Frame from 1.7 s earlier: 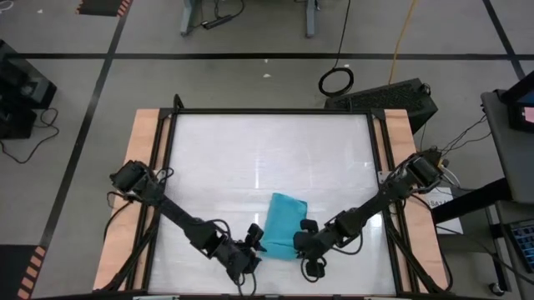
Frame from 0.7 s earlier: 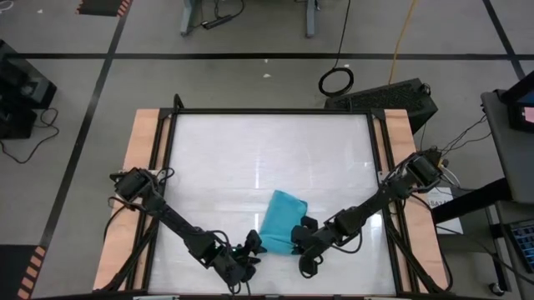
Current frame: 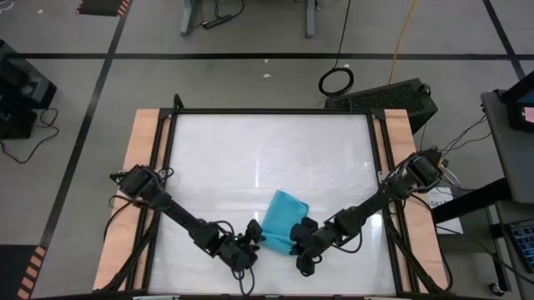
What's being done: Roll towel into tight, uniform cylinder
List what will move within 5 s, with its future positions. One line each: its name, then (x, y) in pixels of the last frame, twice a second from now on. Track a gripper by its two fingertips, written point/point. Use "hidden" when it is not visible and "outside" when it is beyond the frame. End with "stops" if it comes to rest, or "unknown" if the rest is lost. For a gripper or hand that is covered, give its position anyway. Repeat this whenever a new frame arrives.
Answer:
turquoise towel: (283, 223) (285, 224) (285, 232) (285, 234) (287, 234) (289, 233) (290, 232) (289, 234) (291, 236) (293, 238) (295, 240)
robot's left gripper: (266, 238)/(260, 247) (268, 239)/(265, 244) (263, 251)/(263, 251) (262, 255)/(262, 255) (268, 251)/(268, 252) (270, 254)/(269, 254) (271, 253)/(271, 253) (275, 254)/(271, 259) (274, 251)/(266, 262) stops
robot's right gripper: (290, 252)/(290, 252) (291, 256)/(291, 252) (299, 270)/(298, 260) (309, 277)/(305, 265) (298, 273)/(296, 261) (292, 266)/(291, 256) (296, 265)/(296, 255) (300, 261)/(300, 260) (302, 262)/(302, 261) (303, 269)/(303, 267) (301, 270)/(301, 269)

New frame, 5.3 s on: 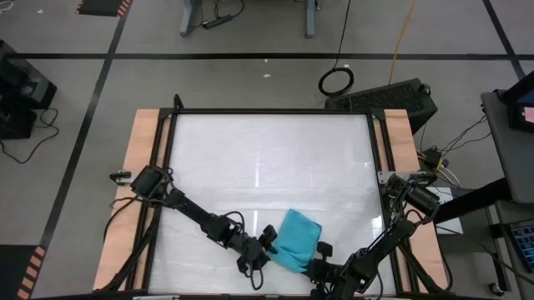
turquoise towel: (295, 241) (296, 241) (292, 238) (286, 235) (281, 225) (276, 216) (274, 210) (274, 210) (274, 212) (274, 212) (281, 221)
robot's left gripper: (277, 252)/(272, 258) (271, 250)/(270, 251) (264, 251)/(264, 251) (259, 252)/(259, 252) (257, 247)/(257, 248) (256, 231)/(256, 231) (258, 234)/(258, 234) (257, 237)/(257, 237) stops
robot's right gripper: (301, 271)/(301, 270) (301, 274)/(302, 265) (301, 267)/(303, 257) (299, 240)/(302, 234) (293, 221)/(294, 217) (289, 205)/(290, 200) (295, 227)/(295, 216) (293, 235)/(292, 227) (291, 231)/(290, 223) (291, 230)/(290, 224) (296, 244)/(296, 243)

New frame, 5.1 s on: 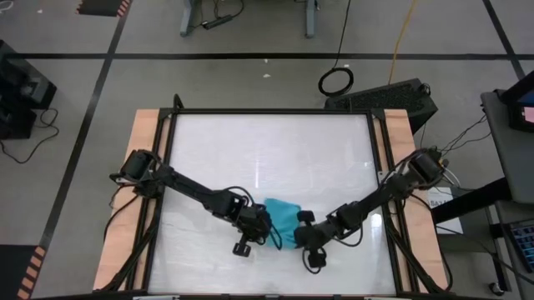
turquoise towel: (283, 223) (283, 223) (283, 223) (284, 224) (284, 224) (284, 224) (284, 224) (285, 224) (289, 221) (294, 223) (295, 223)
robot's left gripper: (258, 241)/(257, 241) (256, 244)/(256, 245) (259, 242)/(259, 242) (260, 234)/(258, 244) (259, 229)/(255, 239) (266, 250)/(260, 258) (272, 242)/(265, 250) (274, 235)/(268, 244) stops
robot's right gripper: (298, 248)/(297, 247) (298, 249)/(298, 248) (301, 246)/(301, 244) (302, 246)/(302, 243) (301, 246)/(301, 242) (301, 246)/(301, 242) (300, 246)/(300, 242) (300, 246)/(300, 242) (303, 242)/(303, 238) (313, 242)/(313, 234) (312, 252)/(309, 243)

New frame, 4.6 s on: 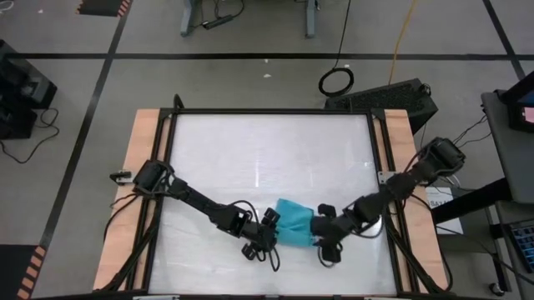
turquoise towel: (295, 223) (295, 223) (295, 223) (295, 223) (298, 227) (301, 232) stops
robot's left gripper: (277, 235)/(271, 244) (278, 234)/(272, 243) (277, 234)/(272, 244) (276, 236)/(271, 245) (274, 238)/(271, 244) (268, 250)/(268, 250) (269, 242)/(269, 244) (277, 251)/(270, 259) (284, 241)/(278, 248) (288, 241)/(280, 249) (290, 232)/(283, 240)
robot's right gripper: (313, 244)/(313, 236) (310, 254)/(307, 243) (306, 247)/(303, 234) (308, 238)/(308, 230) (309, 235)/(310, 234) (314, 250)/(314, 248) (313, 250)/(313, 249) stops

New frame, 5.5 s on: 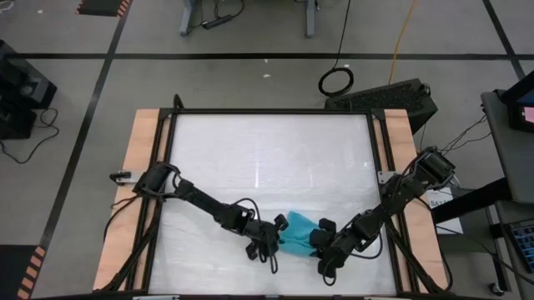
robot's left gripper: (281, 246)/(281, 246) (273, 255)/(272, 255) (276, 248)/(276, 248) (276, 245)/(276, 245) (277, 243)/(277, 243) (280, 238)/(277, 244) (284, 230)/(278, 241) (284, 235)/(277, 244) (285, 245)/(279, 256) (287, 242)/(279, 258) (284, 250)/(279, 259)
robot's right gripper: (311, 255)/(311, 252) (319, 263)/(318, 250) (315, 269)/(311, 256) (307, 266)/(304, 254) (309, 262)/(306, 250) (313, 256)/(312, 243) (313, 250)/(313, 238) (311, 247)/(312, 237) (312, 246)/(312, 243) stops

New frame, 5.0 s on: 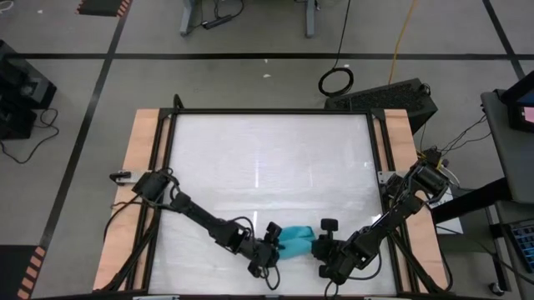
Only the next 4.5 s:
robot's left gripper: (284, 250)/(279, 259) (283, 249)/(283, 250) (284, 251)/(284, 251) (281, 249)/(281, 250) (281, 246)/(280, 246) (281, 245)/(281, 245) (281, 245)/(280, 246) (280, 246)/(277, 253) (276, 248)/(270, 260) (281, 242)/(275, 253)
robot's right gripper: (311, 246)/(312, 243) (312, 250)/(312, 247) (316, 262)/(316, 259) (319, 263)/(318, 254) (321, 261)/(319, 248) (315, 262)/(312, 250) (311, 254)/(308, 245) (309, 250)/(306, 241) (306, 246)/(305, 237) (304, 248)/(303, 239)

